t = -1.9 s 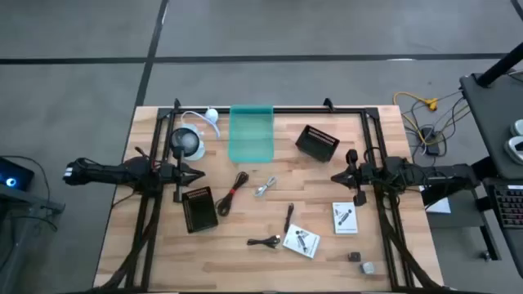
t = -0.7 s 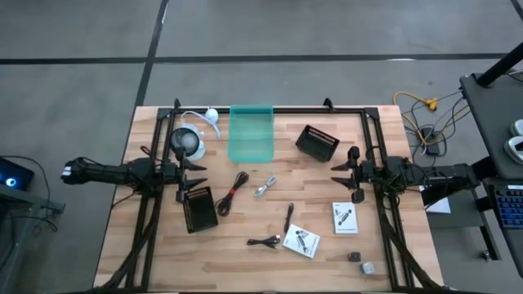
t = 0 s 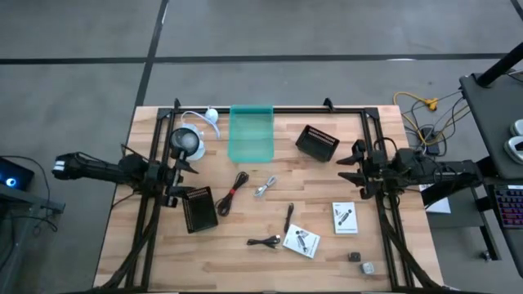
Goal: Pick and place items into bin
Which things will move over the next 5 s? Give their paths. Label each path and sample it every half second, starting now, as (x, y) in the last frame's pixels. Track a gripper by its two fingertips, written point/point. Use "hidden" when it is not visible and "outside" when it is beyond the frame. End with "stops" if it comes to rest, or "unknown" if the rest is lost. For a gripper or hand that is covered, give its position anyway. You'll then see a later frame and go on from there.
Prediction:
small white product box: (345, 218) (345, 218) (345, 218) (345, 218) (345, 218) (345, 218) (345, 218) (345, 219) (345, 221) (335, 221) (325, 202)
robot's left gripper: (200, 174)/(198, 187) (208, 166)/(207, 178) stops
robot's right gripper: (336, 173)/(334, 164) (323, 171)/(325, 164) (317, 184)/(323, 181) (322, 208)/(330, 207) (324, 218)/(331, 217) (329, 214)/(335, 213) (329, 214)/(337, 213) (329, 217)/(335, 215) (332, 220)/(334, 219) (325, 222)/(325, 222) (313, 200)/(313, 200)

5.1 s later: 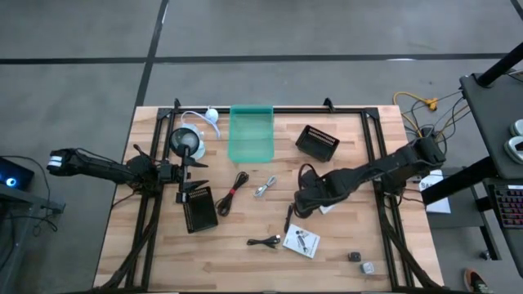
small white product box: (323, 197) (320, 194) (317, 187) (315, 173) (315, 157) (319, 144) (320, 142) (320, 142) stops
robot's right gripper: (311, 196)/(311, 196) (309, 195)/(309, 195) (307, 188)/(307, 188) (302, 175)/(302, 175) (302, 159)/(302, 159) (305, 147)/(305, 147) (307, 145)/(307, 145) (309, 139)/(309, 139) (309, 139)/(309, 139) (312, 146)/(312, 146) (309, 145)/(311, 142)

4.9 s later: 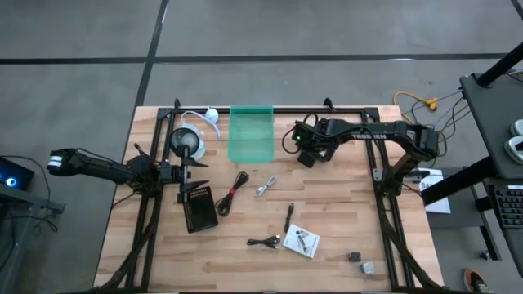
robot's right gripper: (310, 146)/(311, 144) (306, 146)/(310, 140) (297, 178)/(301, 172) (303, 219)/(306, 211) (300, 231)/(305, 218) (301, 232)/(305, 220) (298, 238)/(301, 226) (301, 236)/(305, 223) stops

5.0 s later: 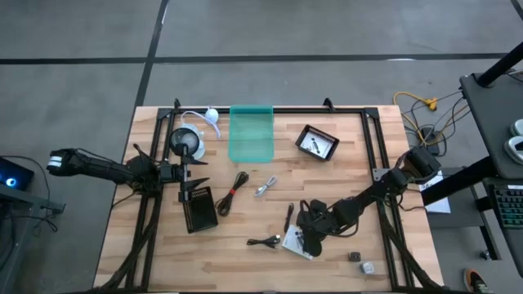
large white product box: (300, 243) (302, 242) (303, 238) (305, 235) (309, 203) (314, 161) (318, 144) stops
robot's right gripper: (302, 236)/(304, 225) (305, 236)/(306, 233) (305, 234)/(305, 234) (305, 228)/(305, 228) (310, 198)/(310, 198) (315, 150)/(315, 150) (322, 136)/(322, 136) (322, 131)/(322, 131) stops

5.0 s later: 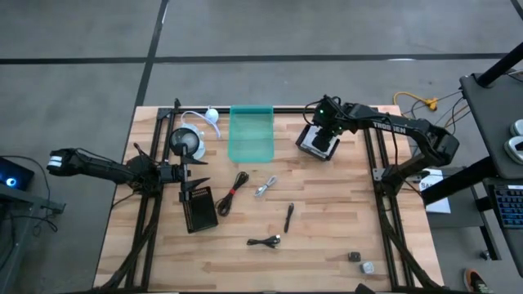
robot's right gripper: (320, 134)/(322, 131) (321, 146)/(325, 140) (320, 155)/(325, 147) (316, 169)/(322, 162) (311, 190)/(316, 182) (318, 222)/(324, 214) (336, 264)/(340, 254) (335, 270)/(339, 260) (334, 267)/(338, 251) (345, 268)/(347, 251) (352, 266)/(352, 249)

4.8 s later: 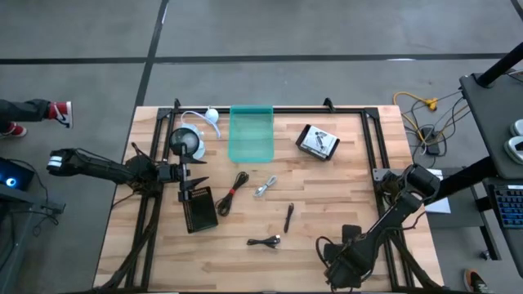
black charger cube: hidden hidden hidden hidden hidden (319, 221) (308, 203) (297, 199) (295, 201) stops
robot's left gripper: (208, 164)/(210, 176) (208, 164)/(210, 176) (208, 164)/(210, 176) (208, 164)/(210, 176) (208, 164)/(210, 176) (208, 176)/(208, 189) (220, 186)/(222, 195) (253, 190)/(254, 198) (283, 193)/(284, 200) (286, 197)/(287, 203) (285, 206)/(286, 212)
robot's right gripper: (350, 266)/(350, 249) (355, 264)/(355, 249) (354, 264)/(354, 250) (354, 262)/(354, 252) (344, 255)/(346, 248) (315, 226)/(318, 219) (307, 203)/(312, 198) (288, 205)/(291, 198) stops

